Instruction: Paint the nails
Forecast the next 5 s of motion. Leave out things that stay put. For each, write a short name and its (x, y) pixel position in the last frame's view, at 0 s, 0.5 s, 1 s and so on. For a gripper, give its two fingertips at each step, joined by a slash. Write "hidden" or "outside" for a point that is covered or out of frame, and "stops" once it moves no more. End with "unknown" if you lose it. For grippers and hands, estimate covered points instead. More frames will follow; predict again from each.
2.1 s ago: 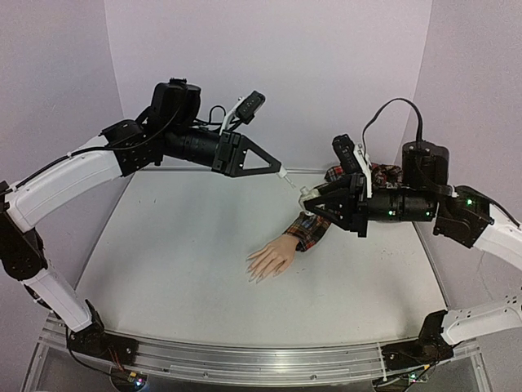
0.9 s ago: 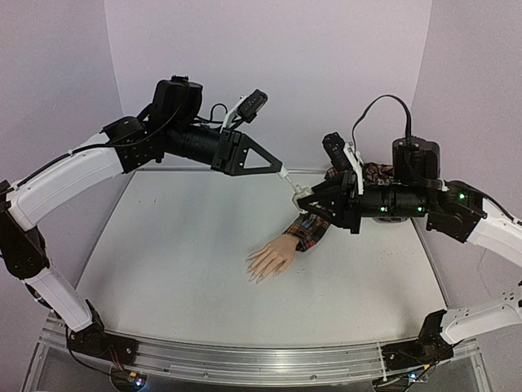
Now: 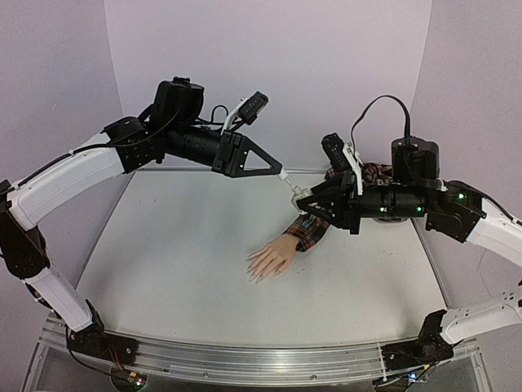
clear nail polish bottle: (303, 199) (303, 199) (302, 198) (301, 196) (300, 193) (295, 190) (286, 178) (276, 164) (283, 167) (286, 185) (288, 168)
white nail polish brush cap: (284, 176) (284, 175) (284, 173) (285, 173) (285, 173) (286, 175) (279, 160) (272, 144) (279, 143) (282, 163) (282, 147)
left gripper: (280, 171)/(281, 167) (279, 170)/(281, 166) (279, 167)/(281, 164) (280, 167)/(282, 164) (281, 168)/(282, 165) (284, 174)/(285, 169) (278, 158)/(280, 153) (270, 141)/(273, 134) (277, 140)/(284, 133) (281, 168)/(290, 156) (280, 181)/(287, 158)
right gripper: (297, 204)/(308, 192) (297, 204)/(308, 192) (297, 203)/(308, 191) (296, 201)/(307, 188) (295, 197)/(306, 185) (289, 193)/(301, 182) (280, 181)/(291, 170) (270, 167)/(280, 156) (278, 170)/(289, 157) (282, 189)/(293, 172) (283, 172)/(294, 157)

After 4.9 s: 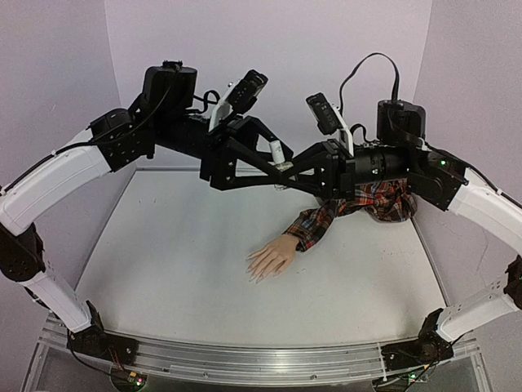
clear nail polish bottle: (285, 175) (299, 150) (324, 136) (313, 133) (314, 130) (313, 128) (313, 134) (315, 148) (309, 157) (316, 124) (310, 120)
white nail polish brush cap: (277, 154) (295, 128) (321, 115) (310, 115) (311, 113) (311, 111) (311, 115) (312, 127) (305, 132) (315, 101) (308, 103)
left gripper: (280, 177)/(291, 154) (279, 190)/(275, 171) (272, 170)/(273, 166) (304, 106)/(303, 103) (317, 109)/(311, 107) (321, 105)/(312, 104) (318, 107)/(312, 105) (317, 119)/(315, 115) (303, 134)/(311, 127) (288, 144)/(293, 141) (289, 103)/(281, 100)
right gripper: (280, 179)/(291, 163) (292, 154)/(303, 142) (315, 139)/(326, 130) (304, 135)/(317, 128) (305, 132)/(318, 124) (304, 130)/(318, 123) (304, 136)/(318, 128) (307, 151)/(319, 140) (304, 159)/(315, 146) (310, 126)/(321, 115) (302, 121)/(316, 115)

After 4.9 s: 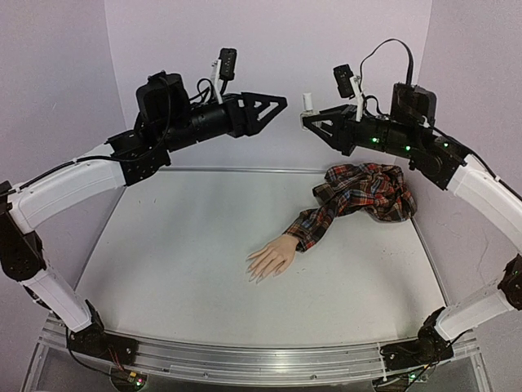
clear nail polish bottle: (310, 120) (310, 121) (309, 122) (308, 122) (304, 135) (291, 133) (284, 126) (295, 97) (292, 124) (290, 127) (286, 133)
white nail polish brush cap: (308, 103) (308, 104) (305, 105) (304, 106) (300, 117) (287, 109) (279, 100) (293, 73) (289, 106) (284, 111) (280, 118)
left gripper: (286, 103)/(278, 100) (308, 101)/(302, 100) (312, 95)/(302, 97) (311, 102)/(302, 102) (307, 115)/(303, 112) (291, 107)/(295, 104) (280, 104)/(290, 100) (271, 147)/(280, 139) (270, 94)/(263, 92) (291, 102)/(283, 101) (289, 93)/(280, 92)
right gripper: (303, 121)/(316, 115) (302, 122)/(315, 116) (301, 123)/(314, 117) (300, 124)/(313, 117) (297, 138)/(310, 128) (288, 135)/(299, 122) (283, 126)/(290, 112) (291, 98)/(303, 87) (285, 125)/(299, 118) (282, 128)/(296, 121) (278, 136)/(292, 127)

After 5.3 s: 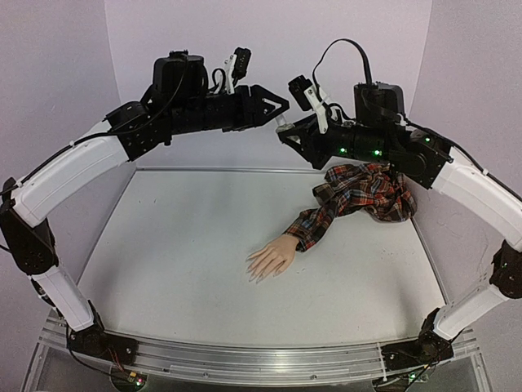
left gripper: (289, 105)/(278, 105) (291, 118)/(278, 117) (290, 117)/(276, 117) (290, 114)/(276, 114) (289, 103)/(284, 101) (288, 106)/(294, 103) (288, 123)/(295, 115) (284, 127)/(286, 121) (274, 114)/(273, 111) (278, 100)/(276, 97) (285, 104)/(282, 102)

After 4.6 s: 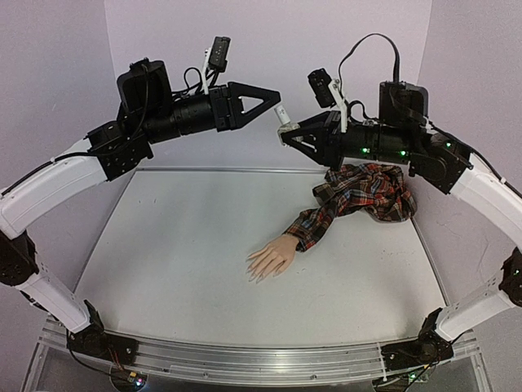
clear nail polish bottle: (290, 133) (290, 133) (291, 129) (293, 128) (295, 137) (290, 130) (284, 122) (280, 136) (286, 132) (288, 126) (286, 121)
white nail polish brush cap: (283, 116) (283, 115) (284, 111) (287, 109) (290, 118) (284, 106) (277, 95) (271, 112) (278, 110) (280, 106) (278, 103)
left gripper: (280, 98)/(277, 96) (286, 106)/(283, 103) (289, 106)/(286, 104) (293, 104)/(290, 102) (297, 114)/(294, 110) (287, 114)/(283, 98) (278, 114)/(272, 86) (271, 133)/(282, 114) (263, 120)/(266, 111) (260, 101)/(255, 99) (267, 88)/(258, 86)
right gripper: (281, 136)/(294, 127) (281, 136)/(294, 127) (283, 133)/(296, 123) (284, 131)/(297, 121) (289, 140)/(301, 129) (285, 132)/(296, 119) (282, 124)/(292, 109) (275, 138)/(287, 124) (279, 135)/(292, 122) (279, 129)/(293, 118) (277, 123)/(291, 114)

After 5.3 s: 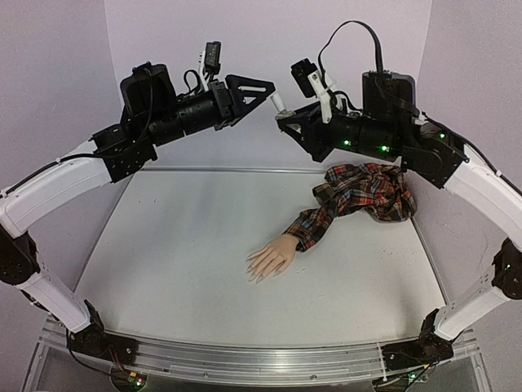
clear nail polish bottle: (287, 121) (287, 120) (287, 118) (291, 116) (297, 120) (300, 124) (289, 118) (281, 115) (273, 114) (281, 113) (301, 114)
white nail polish brush cap: (278, 103) (279, 102) (280, 100) (284, 98) (290, 97) (294, 98) (283, 90) (276, 86) (269, 87) (277, 90) (299, 93)
left gripper: (274, 87)/(266, 87) (283, 90)/(275, 90) (286, 94)/(278, 93) (291, 92)/(284, 91) (297, 92)/(293, 89) (300, 92)/(299, 87) (285, 86)/(292, 80) (275, 81)/(288, 78) (263, 98)/(285, 84) (260, 108)/(277, 92) (268, 103)/(267, 100)
right gripper: (278, 123)/(292, 114) (278, 121)/(292, 113) (279, 120)/(292, 112) (283, 119)/(296, 110) (290, 122)/(303, 110) (295, 126)/(307, 110) (289, 118)/(296, 100) (283, 116)/(289, 95) (271, 114)/(282, 100) (275, 114)/(289, 104) (293, 117)/(307, 107)

